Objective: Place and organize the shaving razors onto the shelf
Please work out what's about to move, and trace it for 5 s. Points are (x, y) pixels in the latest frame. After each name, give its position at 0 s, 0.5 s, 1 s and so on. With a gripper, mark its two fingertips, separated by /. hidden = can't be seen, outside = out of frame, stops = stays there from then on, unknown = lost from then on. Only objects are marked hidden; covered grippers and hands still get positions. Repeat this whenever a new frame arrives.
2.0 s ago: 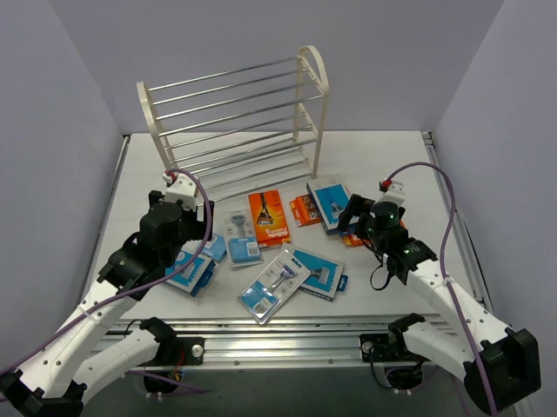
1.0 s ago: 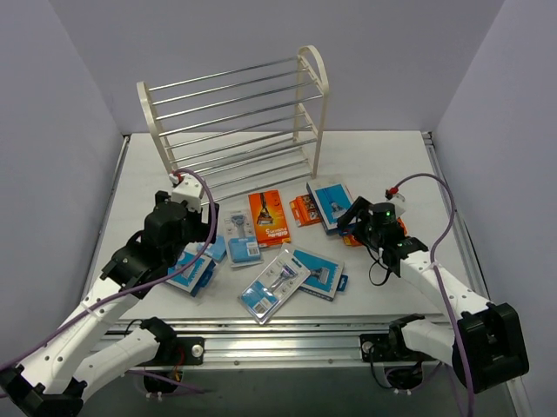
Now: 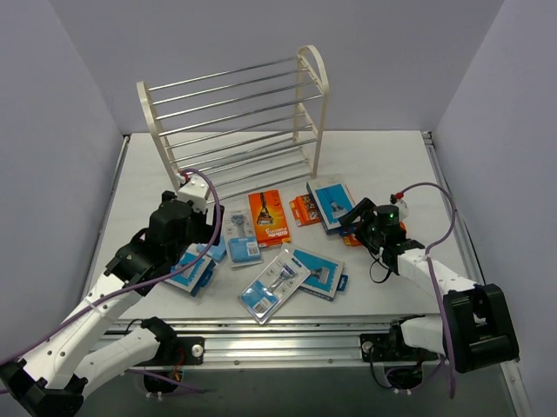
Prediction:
blue Harry's razor box: (332, 205) (332, 205) (332, 205) (332, 205) (332, 204) (332, 203) (331, 203) (326, 197) (314, 183) (303, 169) (294, 156)
robot's left gripper: (188, 212)/(220, 221) (192, 213)/(223, 222) (194, 213)/(225, 223) (194, 213)/(225, 223) (194, 213)/(226, 223) (195, 213)/(226, 223) (192, 212)/(224, 222) (184, 210)/(217, 219) (173, 208)/(207, 215) (163, 207)/(199, 211) (147, 177)/(187, 179)
robot's right gripper: (341, 219)/(360, 236) (339, 216)/(356, 232) (338, 214)/(351, 228) (344, 218)/(350, 228) (345, 219)/(348, 226) (348, 218)/(350, 221) (350, 214)/(351, 216) (348, 207)/(349, 209) (340, 192)/(341, 194) (329, 176)/(331, 177) (326, 161)/(327, 163)

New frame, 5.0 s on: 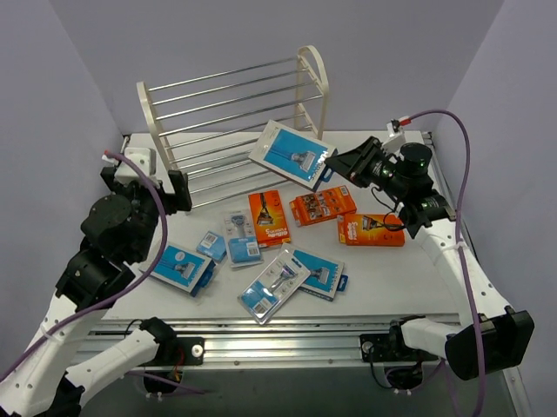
blue Harry's razor box: (293, 155) (289, 152) (290, 163) (292, 190) (298, 193) (298, 193) (298, 193) (298, 193) (297, 195) stops
robot's left gripper: (147, 172)/(187, 174) (125, 135)/(164, 130) (131, 130)/(163, 123) (147, 158)/(177, 153) (186, 181)/(214, 182) (187, 181)/(216, 182) stops
robot's right gripper: (326, 160)/(327, 161) (326, 147)/(327, 148) (323, 130)/(323, 131) (321, 163)/(321, 163) (322, 189)/(332, 195) (311, 204)/(323, 210) (308, 184)/(321, 192) (304, 178)/(317, 185) (304, 180)/(312, 185) (307, 184)/(313, 189) (312, 181)/(316, 185)

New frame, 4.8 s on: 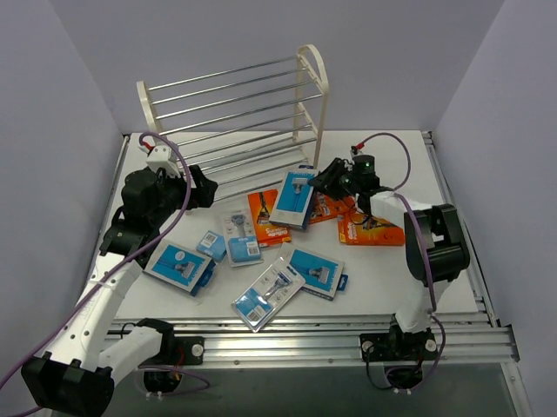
blue Harry's razor box: (294, 199) (297, 198) (297, 197) (289, 197) (283, 202) (284, 209) (284, 221) (289, 235) (290, 239) (288, 241) (282, 242)
robot's left gripper: (187, 184)/(216, 184) (200, 184)/(227, 187) (231, 189)/(250, 199) (255, 199)/(266, 209) (267, 205)/(271, 212) (269, 213)/(271, 217) (267, 221)/(268, 226) (274, 234)/(275, 240) (274, 237)/(275, 243) (273, 240)/(274, 246) (267, 236)/(269, 244)
robot's right gripper: (310, 183)/(314, 187) (315, 183)/(319, 186) (318, 178)/(322, 180) (308, 182)/(311, 182) (304, 184)/(306, 183) (303, 187)/(309, 186) (324, 176)/(335, 169) (316, 182)/(324, 171) (304, 207)/(309, 197) (300, 217)/(302, 212) (298, 220)/(300, 215)

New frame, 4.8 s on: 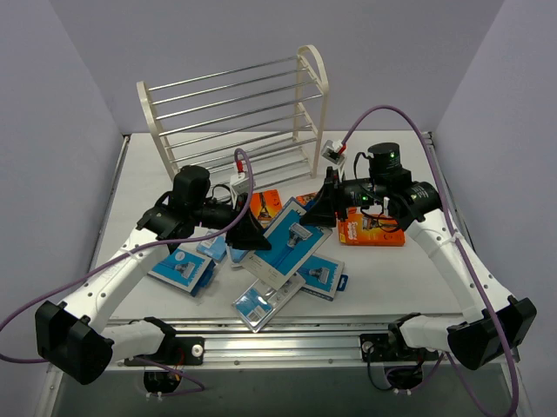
blue Harry's razor box: (286, 243) (272, 238) (259, 236) (248, 236) (244, 239) (247, 255) (257, 230) (259, 167) (262, 104) (272, 76) (276, 78)
robot's left gripper: (270, 238)/(271, 246) (258, 227)/(260, 234) (247, 216)/(249, 220) (240, 212)/(243, 216) (237, 210)/(240, 214) (213, 193)/(231, 197) (199, 184)/(221, 188) (182, 177)/(208, 185) (171, 178)/(200, 182) (185, 181)/(213, 186) (192, 183)/(220, 190)
robot's right gripper: (299, 219)/(301, 214) (293, 222)/(295, 217) (282, 228)/(285, 224) (273, 229)/(276, 226) (270, 226)/(273, 223) (269, 239)/(272, 238) (283, 223)/(287, 223) (289, 148)/(293, 149) (291, 97)/(296, 101) (297, 79)/(300, 85) (295, 86)/(297, 93)

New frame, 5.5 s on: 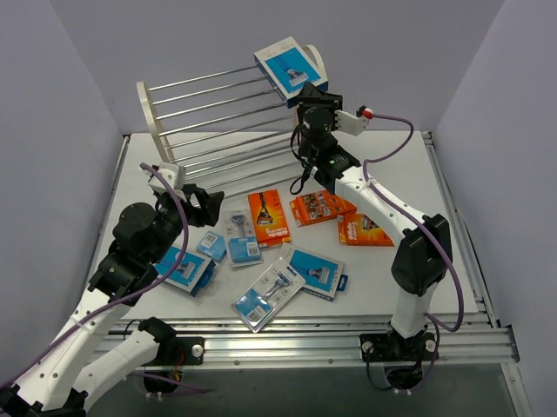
robot's left gripper: (196, 185)/(223, 192) (198, 186)/(226, 193) (201, 187)/(228, 195) (201, 187)/(228, 195) (202, 188)/(229, 195) (208, 192)/(234, 201) stops
robot's right gripper: (308, 83)/(309, 90) (306, 83)/(306, 90) (303, 80)/(304, 92) (298, 76)/(303, 95) (300, 75)/(310, 100) (304, 67)/(314, 92) (310, 72)/(320, 95) (304, 75)/(313, 96) (299, 73)/(307, 94) (295, 72)/(304, 92) (293, 75)/(302, 95)

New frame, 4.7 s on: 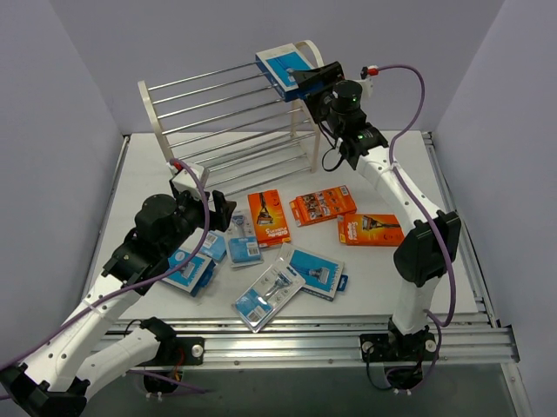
robot's right gripper: (295, 72)/(303, 92) (293, 78)/(302, 98) (295, 76)/(304, 96) (297, 75)/(306, 95) (296, 65)/(305, 86) (294, 65)/(302, 85) (296, 61)/(303, 81) (295, 62)/(302, 82) (296, 61)/(302, 81) (301, 72)/(308, 92) (328, 87)/(338, 107)

